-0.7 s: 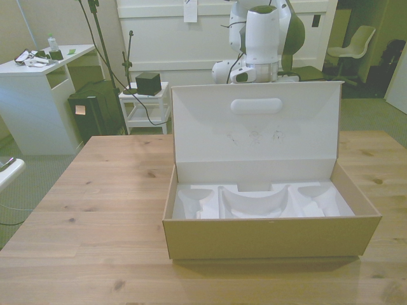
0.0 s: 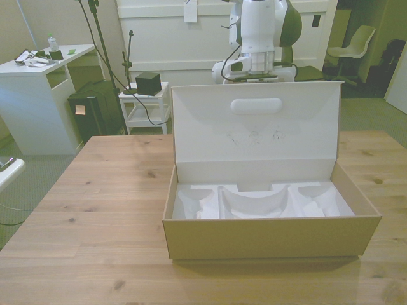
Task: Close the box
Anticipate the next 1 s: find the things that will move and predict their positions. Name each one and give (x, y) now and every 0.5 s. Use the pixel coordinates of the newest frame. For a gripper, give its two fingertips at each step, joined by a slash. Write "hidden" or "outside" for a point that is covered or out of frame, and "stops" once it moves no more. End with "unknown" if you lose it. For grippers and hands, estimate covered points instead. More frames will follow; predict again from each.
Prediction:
white robot gripper: (236, 123)/(276, 123) (230, 102)/(269, 100) (217, 97)/(259, 94)

